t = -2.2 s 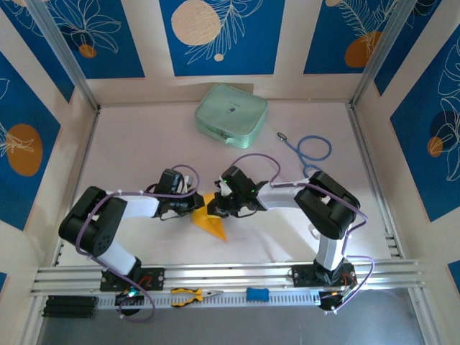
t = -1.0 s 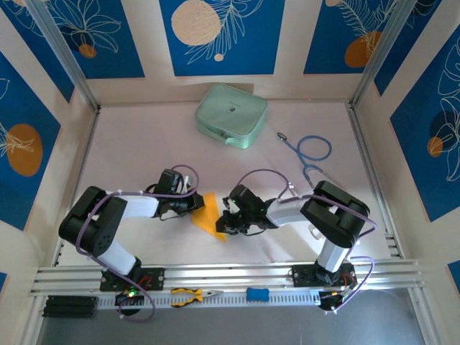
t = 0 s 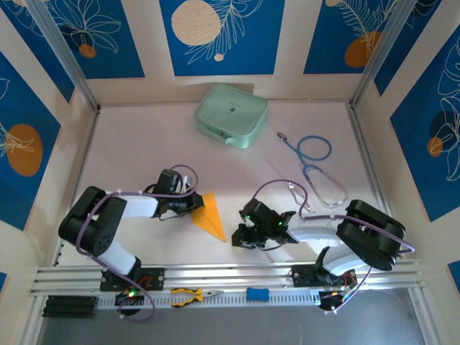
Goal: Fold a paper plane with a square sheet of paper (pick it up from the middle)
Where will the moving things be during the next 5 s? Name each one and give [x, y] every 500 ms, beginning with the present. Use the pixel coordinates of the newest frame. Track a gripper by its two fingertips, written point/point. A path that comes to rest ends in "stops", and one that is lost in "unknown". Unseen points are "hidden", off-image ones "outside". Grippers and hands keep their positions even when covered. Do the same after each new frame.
orange folded paper: [208, 216] [208, 215] [206, 216] [206, 216] [206, 216] [206, 216] [205, 215] [204, 214] [224, 206] [249, 195] [242, 203]
robot's left gripper: [203, 204]/[203, 204] [203, 204]/[203, 204] [201, 204]/[201, 204] [200, 204]/[201, 204] [200, 204]/[201, 204] [200, 204]/[201, 204] [200, 204]/[201, 204] [200, 204]/[201, 203] [191, 191]/[202, 185] [179, 200]/[193, 193] [163, 203]/[181, 192]
robot's right gripper: [233, 243]/[235, 243] [232, 234]/[238, 236] [229, 234]/[237, 238] [224, 234]/[230, 238] [222, 234]/[227, 237] [217, 233]/[222, 236] [215, 230]/[220, 233] [215, 228]/[216, 229] [229, 216]/[230, 216] [264, 203]/[265, 203] [246, 218]/[248, 217]

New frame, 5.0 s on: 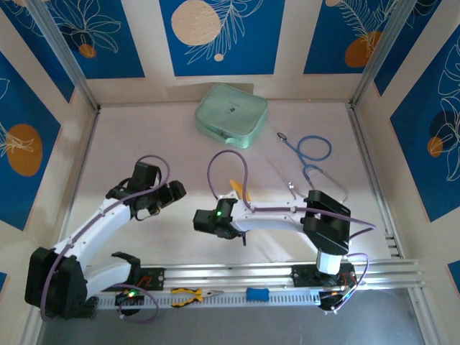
orange folded paper: [243, 203] [236, 207] [231, 209] [227, 210] [219, 214] stops
robot's left gripper: [164, 203]/[181, 193] [165, 201]/[181, 192] [184, 198]/[190, 193] [188, 199]/[194, 195] [190, 200]/[196, 196] [210, 202]/[212, 200] [214, 206]/[215, 205] stops
robot's right gripper: [248, 216]/[250, 215] [221, 227]/[232, 221] [236, 213]/[237, 214] [228, 217]/[230, 218] [211, 216]/[214, 219] [239, 205]/[242, 208] [231, 208]/[237, 212] [229, 212]/[236, 216] [228, 213]/[235, 217] [226, 209]/[232, 213] [225, 204]/[231, 208]

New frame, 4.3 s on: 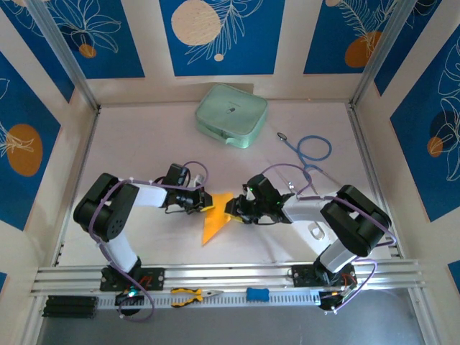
orange folded paper: [218, 216] [218, 216] [218, 216] [218, 216] [218, 216] [223, 209] [226, 208] stops
robot's left gripper: [214, 206]/[214, 206] [214, 206]/[214, 206] [214, 206]/[214, 206] [213, 206]/[214, 206] [210, 206]/[214, 203] [214, 214]/[222, 216] [218, 220]/[227, 228] [214, 220]/[221, 225] [214, 220]/[220, 225] stops
robot's right gripper: [226, 211]/[233, 215] [226, 205]/[232, 210] [225, 202]/[230, 206] [225, 204]/[228, 206] [226, 204]/[226, 204] [236, 200]/[236, 200] stops

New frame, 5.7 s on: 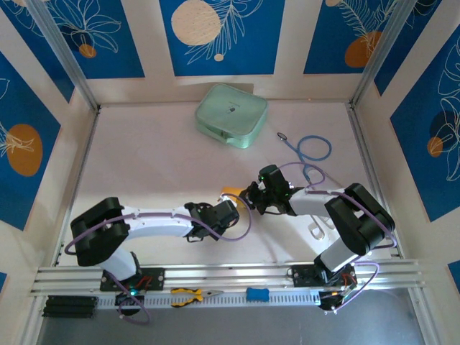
robot's left gripper: [215, 221]/[216, 221] [217, 221]/[217, 221] [222, 221]/[223, 222] [226, 225]/[226, 225] [227, 224]/[228, 224] [229, 222]/[229, 222] [228, 221]/[228, 220] stops
robot's right gripper: [239, 199]/[239, 200] [244, 194]/[252, 202] [251, 203]/[258, 207] [243, 208]/[247, 209] [237, 208]/[240, 210] [236, 211]/[238, 212] [230, 207]/[232, 208] [231, 204]/[232, 205] [230, 202]/[231, 203] [229, 202]/[230, 203] [238, 196]/[240, 197]

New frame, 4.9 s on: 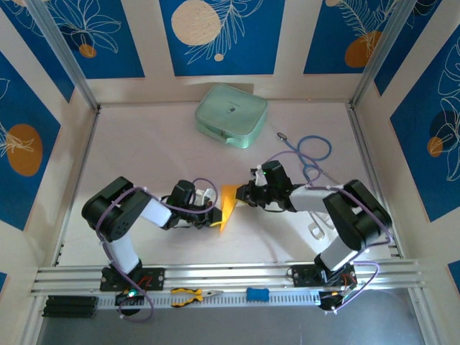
robot's left gripper: [225, 220]/[225, 219] [226, 221]/[226, 220] [226, 219]/[226, 218] [225, 219]/[226, 218] [222, 223]/[223, 222] [224, 227]/[224, 226] [225, 228]/[225, 228] [225, 231]/[226, 231] [225, 232]/[227, 231] [221, 221]/[222, 221] [230, 216]/[230, 216]
robot's right gripper: [235, 196]/[237, 198] [238, 202]/[240, 203] [230, 200]/[231, 201] [228, 202]/[229, 203] stops

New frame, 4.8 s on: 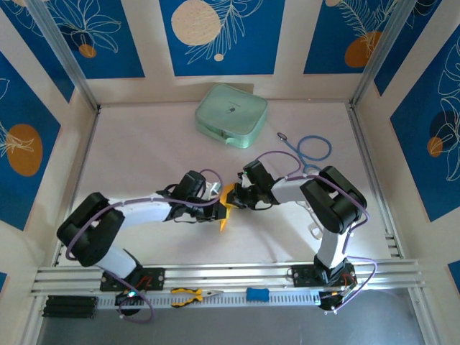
robot's left gripper: [228, 217]/[228, 217] [229, 218]/[230, 218] [228, 220]/[229, 220] [226, 220]/[226, 220] [225, 226]/[225, 226] [223, 236]/[223, 236] [220, 246]/[220, 246] [213, 223]/[214, 223] [221, 218]/[222, 218] [220, 223]/[220, 223] [220, 222]/[220, 222]

